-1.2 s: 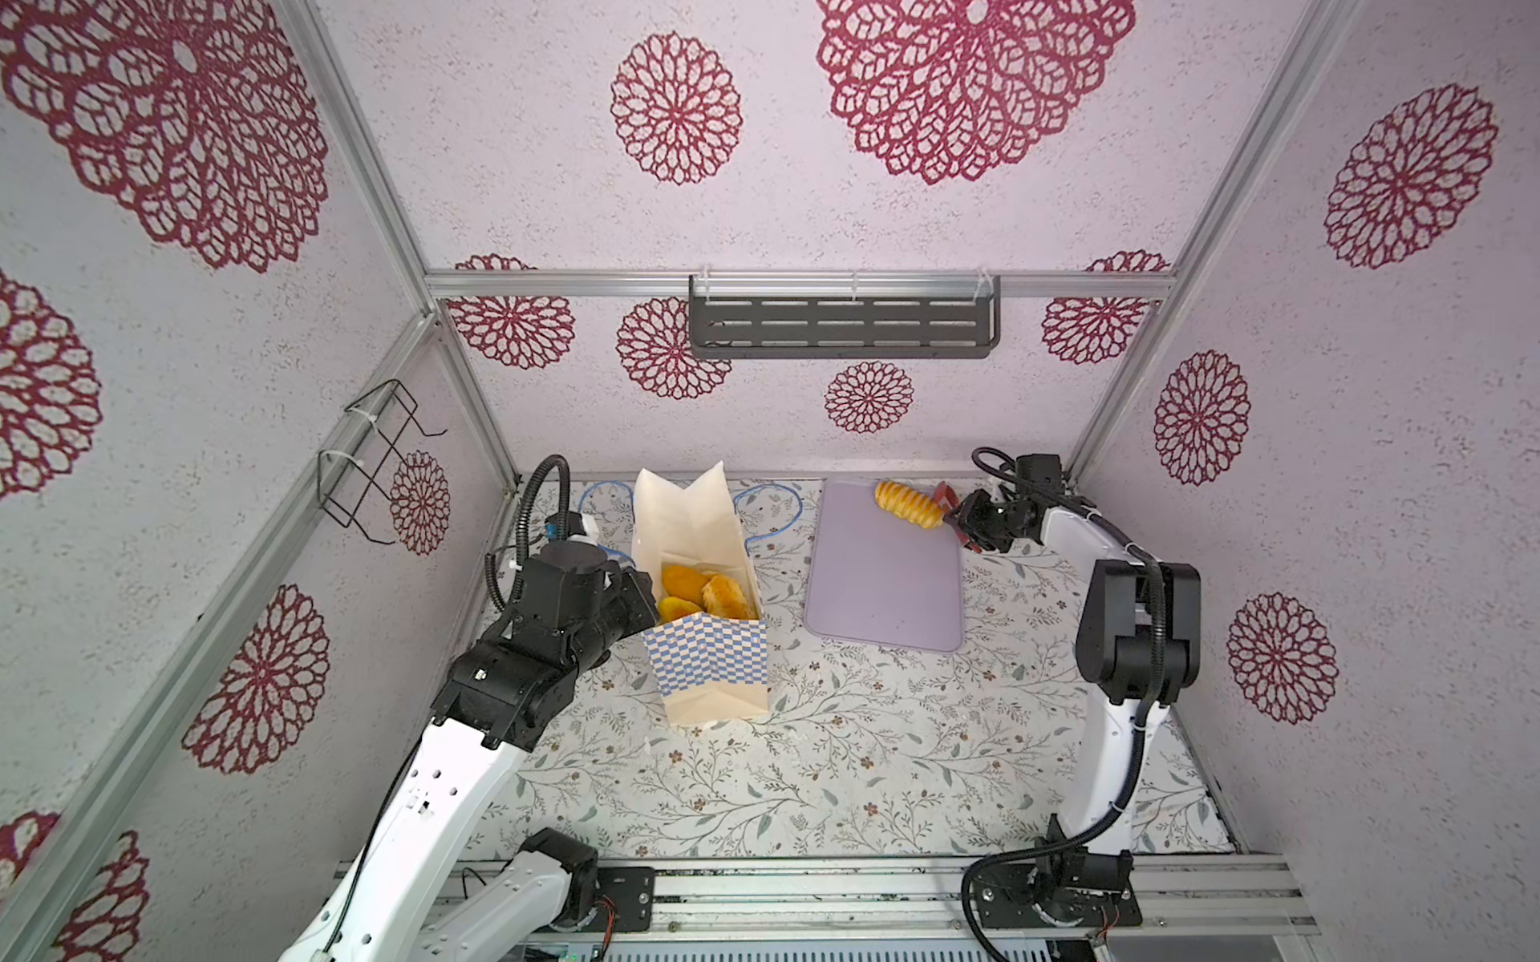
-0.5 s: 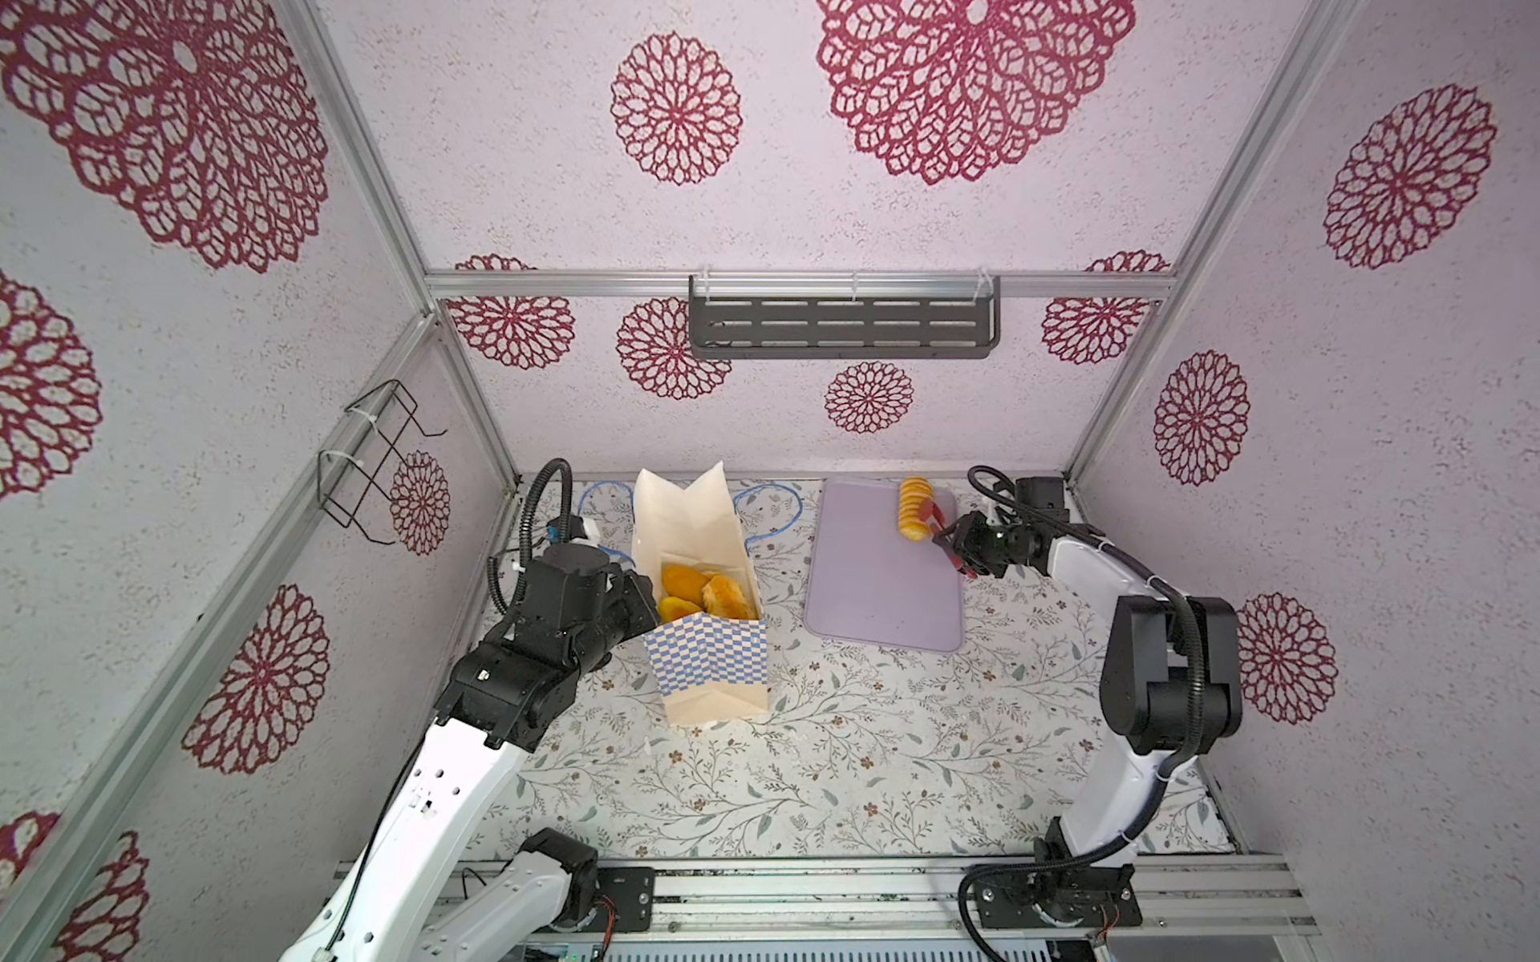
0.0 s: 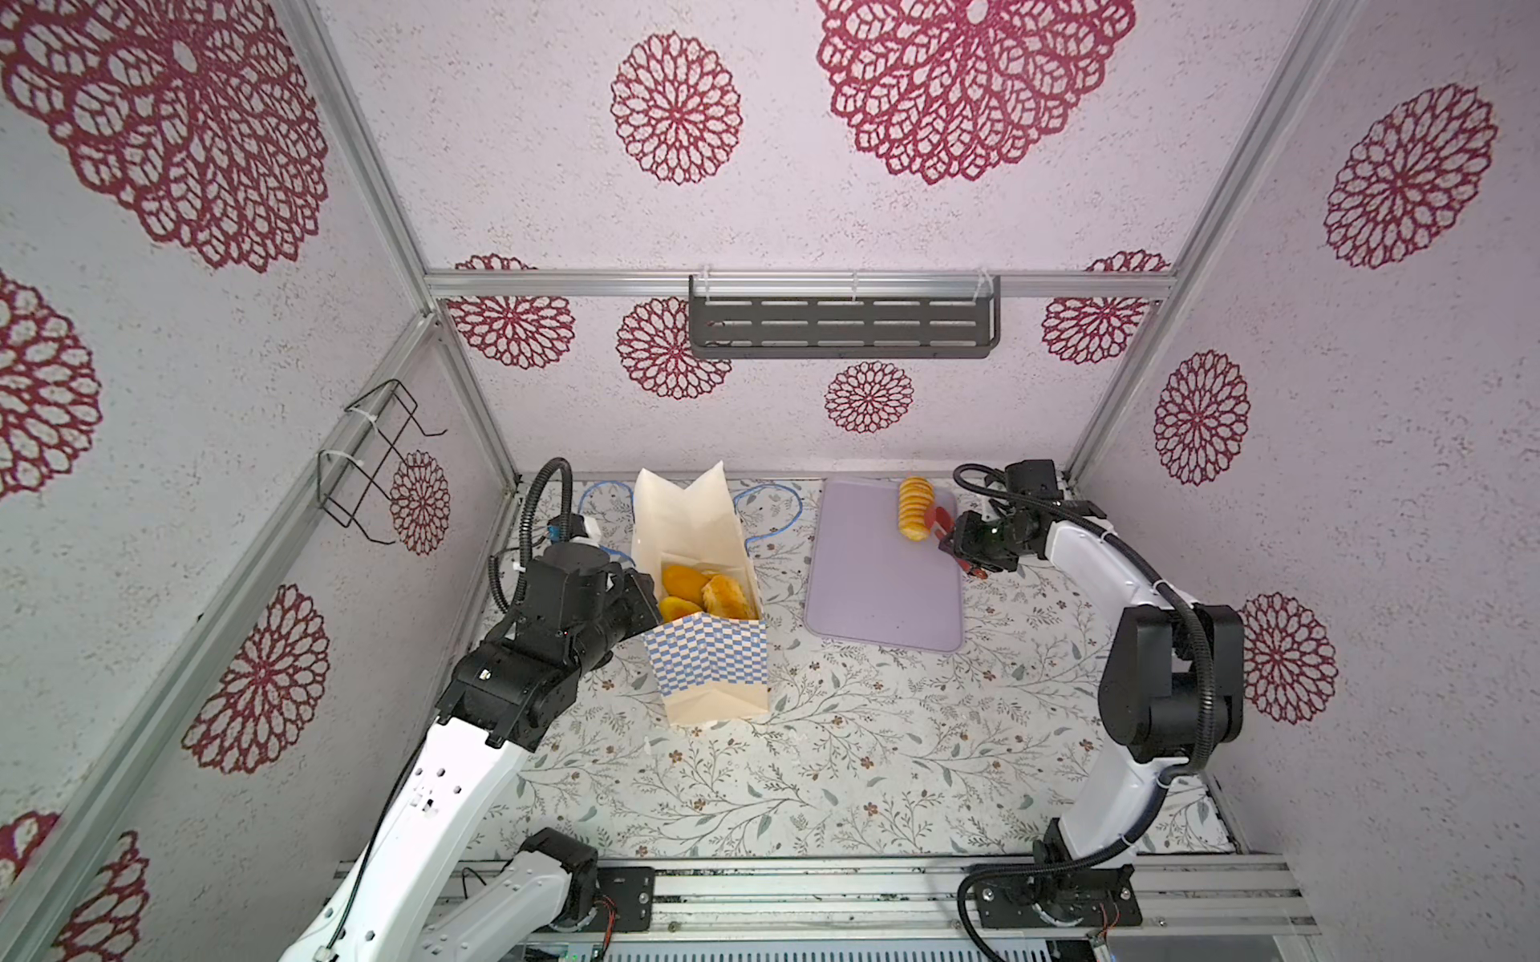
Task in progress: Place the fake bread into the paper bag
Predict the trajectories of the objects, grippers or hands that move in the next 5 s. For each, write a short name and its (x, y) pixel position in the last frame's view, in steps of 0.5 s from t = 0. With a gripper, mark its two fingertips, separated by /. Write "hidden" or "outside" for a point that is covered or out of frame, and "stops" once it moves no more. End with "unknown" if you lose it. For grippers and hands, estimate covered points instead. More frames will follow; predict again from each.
ridged yellow fake bread: (914, 507) (916, 507) (917, 507) (915, 506) (913, 503) (912, 492) (866, 407) (745, 451) (680, 505) (689, 560) (687, 595)
red-tipped tongs: (955, 541) (947, 539) (944, 539) (935, 539) (932, 539) (935, 533) (907, 483) (810, 532) (754, 578) (758, 579) (820, 538)
robot's left gripper: (641, 584)/(651, 580) (641, 586)/(652, 581) (643, 586)/(653, 581) (643, 586)/(653, 581) (642, 586)/(653, 582) (641, 586)/(652, 581) (641, 581)/(653, 575) (591, 566)/(608, 558) (532, 598)/(560, 582) (522, 614)/(552, 595) (525, 627)/(553, 606)
robot's right gripper: (940, 545)/(960, 553) (925, 543)/(952, 547) (927, 543)/(959, 547) (921, 548)/(953, 552) (918, 548)/(947, 552) (932, 552)/(952, 555) (914, 502)/(936, 501) (799, 545)/(820, 534) (762, 605)/(785, 591) (756, 608)/(789, 588) (766, 583)/(798, 565)

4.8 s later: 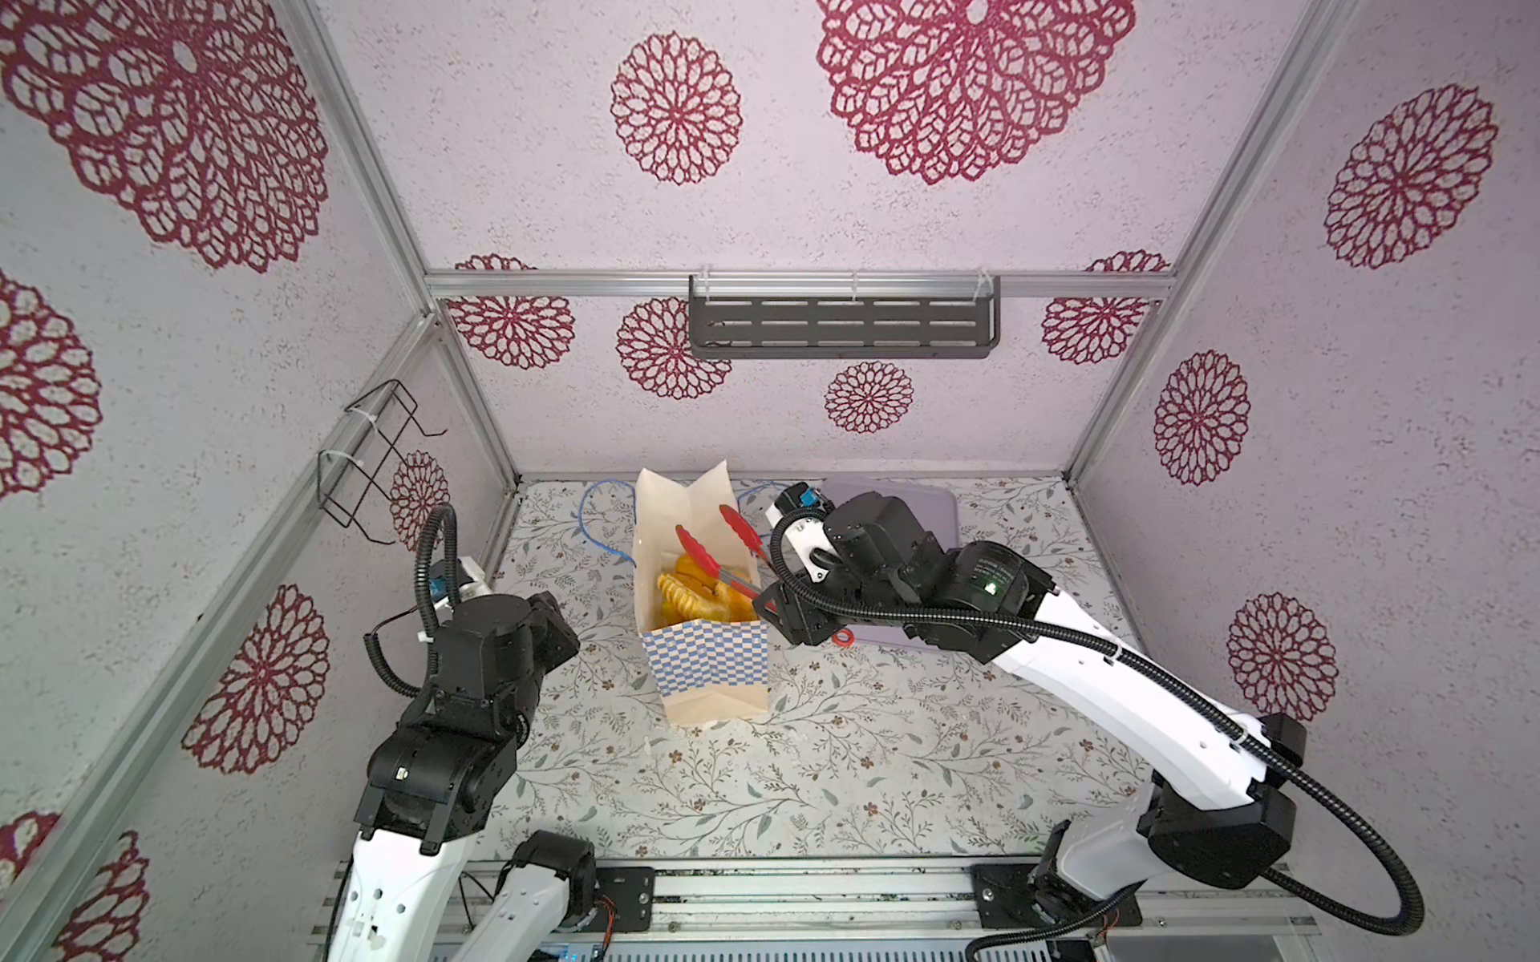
red-tipped tongs: (760, 577) (890, 506) (1037, 630) (1035, 657) (1042, 659) stops
robot's left gripper: (524, 616)/(553, 596) (532, 643)/(558, 620) (540, 634)/(566, 604) (548, 633)/(576, 601) (543, 635)/(579, 594) (524, 621)/(569, 574) (467, 611)/(526, 570) (483, 648)/(539, 612) (508, 629)/(565, 603) (507, 607)/(565, 582) (508, 607)/(566, 582)
robot's right gripper: (755, 606)/(789, 586) (886, 513)/(922, 507) (1020, 630)/(1053, 641) (1017, 658)/(1051, 673) (1024, 660)/(1063, 683) (1031, 634)/(1077, 662) (1092, 543)/(1151, 579) (1045, 605)/(1108, 629) (1017, 611)/(1080, 626) (1000, 609)/(1061, 620) (999, 608)/(1060, 618)

